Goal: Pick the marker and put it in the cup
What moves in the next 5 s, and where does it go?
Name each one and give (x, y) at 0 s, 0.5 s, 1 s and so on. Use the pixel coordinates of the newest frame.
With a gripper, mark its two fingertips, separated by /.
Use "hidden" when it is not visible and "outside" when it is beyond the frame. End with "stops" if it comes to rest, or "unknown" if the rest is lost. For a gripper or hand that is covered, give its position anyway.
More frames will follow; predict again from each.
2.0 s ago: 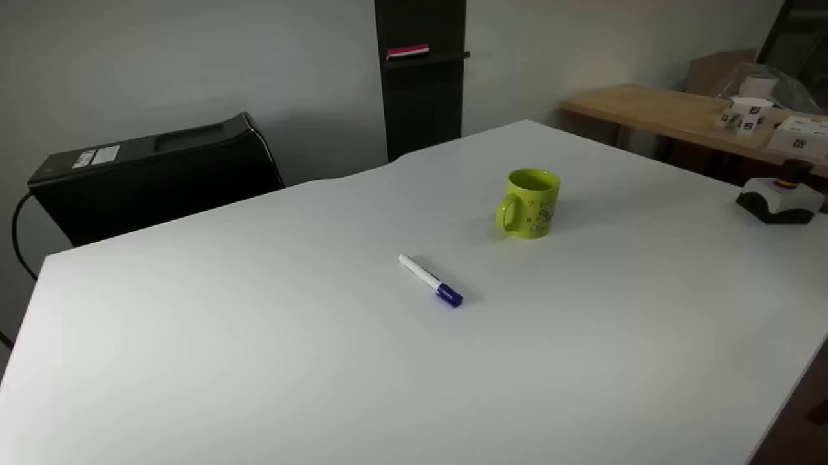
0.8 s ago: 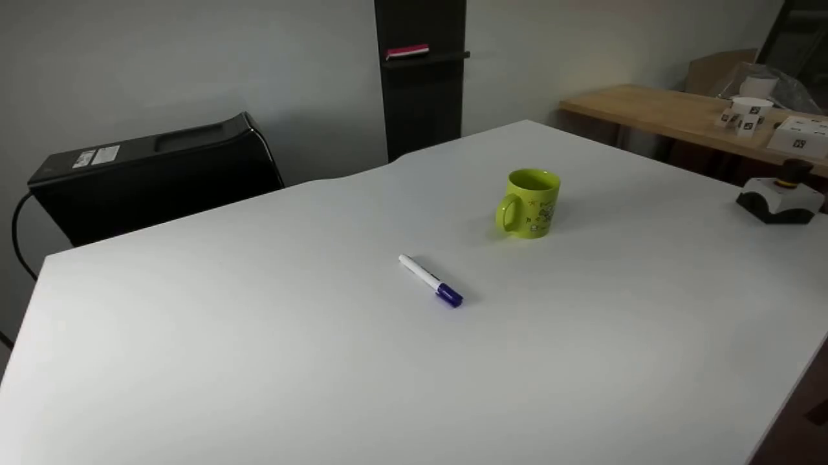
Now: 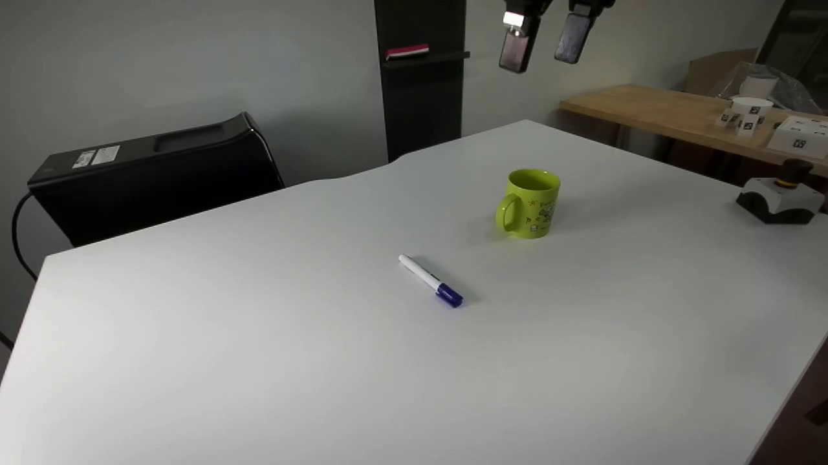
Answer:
gripper: (562, 61)/(514, 70) (562, 70)/(514, 81) (562, 106)/(516, 123) (535, 175)/(496, 202) (507, 214)/(471, 248) (497, 215)/(460, 248) (497, 216)/(461, 249) (497, 232)/(462, 264) (475, 243)/(440, 273) (447, 253)/(411, 284) (437, 267)/(410, 290)

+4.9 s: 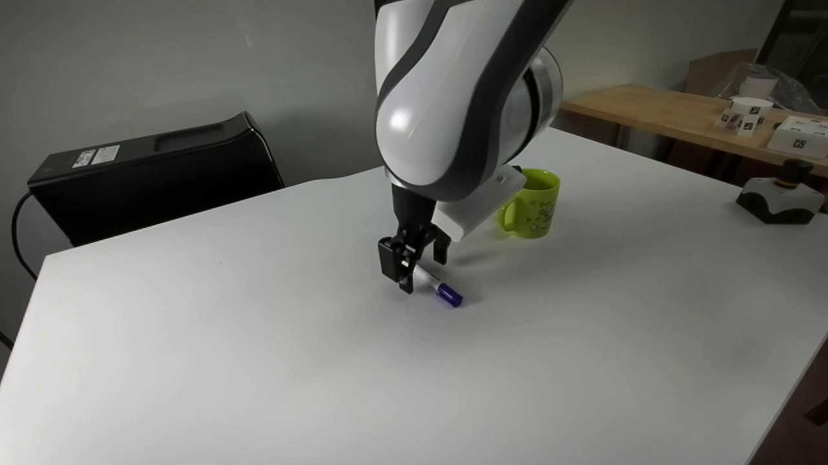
white marker with blue cap: (431, 280) (431, 280) (448, 268) (461, 245) (462, 216) (461, 189) (476, 164) (493, 147) (511, 136) (520, 121) (512, 99)
gripper: (440, 262)/(408, 290) (429, 273)/(416, 284) (440, 267)/(433, 273) (460, 242)/(454, 246) (457, 212)/(450, 217) (455, 185)/(448, 189) (469, 159)/(462, 164) (488, 139)/(480, 144) (502, 125)/(494, 131) (509, 110)/(502, 116) (506, 87)/(498, 92)

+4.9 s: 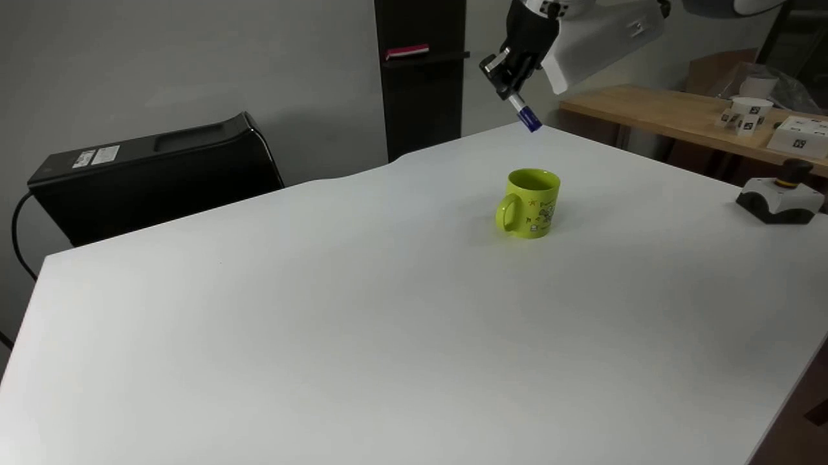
white marker with blue cap: (515, 99) (494, 95) (517, 123) (540, 147) (551, 157) (551, 168) (542, 163) (532, 156) (521, 150) (508, 133) (503, 136)
gripper: (508, 90)/(500, 95) (488, 82)/(479, 86) (510, 126)/(500, 129) (538, 140)/(529, 144) (550, 150)/(541, 155) (548, 163)/(540, 167) (542, 155)/(534, 159) (533, 148)/(525, 152) (518, 146)/(510, 150) (504, 127)/(496, 131) (499, 132)/(491, 135)

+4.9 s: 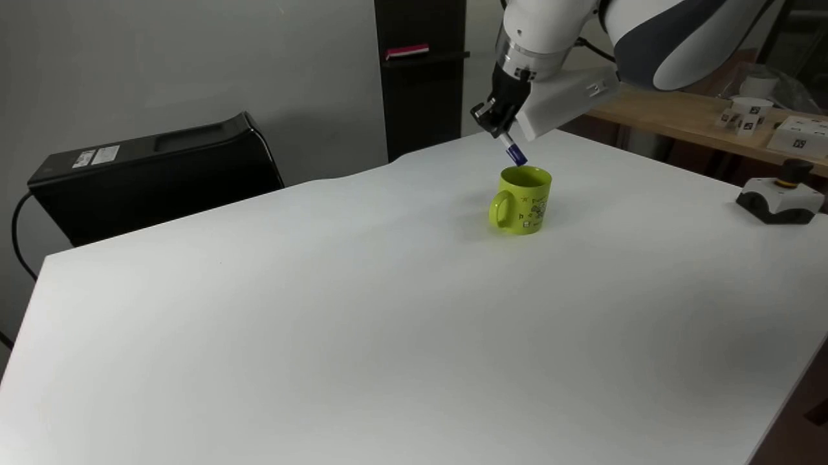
white marker with blue cap: (503, 134) (502, 144) (500, 145) (499, 145) (500, 150) (504, 159) (508, 167) (510, 173) (513, 179) stops
gripper: (500, 130)/(492, 134) (499, 141)/(491, 144) (498, 144)/(490, 148) (498, 140)/(490, 144) (496, 148)/(488, 152) (503, 159)/(495, 162) (503, 159)/(495, 162) (515, 157)/(488, 168) (527, 165)/(487, 186) (532, 153)/(490, 175) (511, 127)/(468, 148)

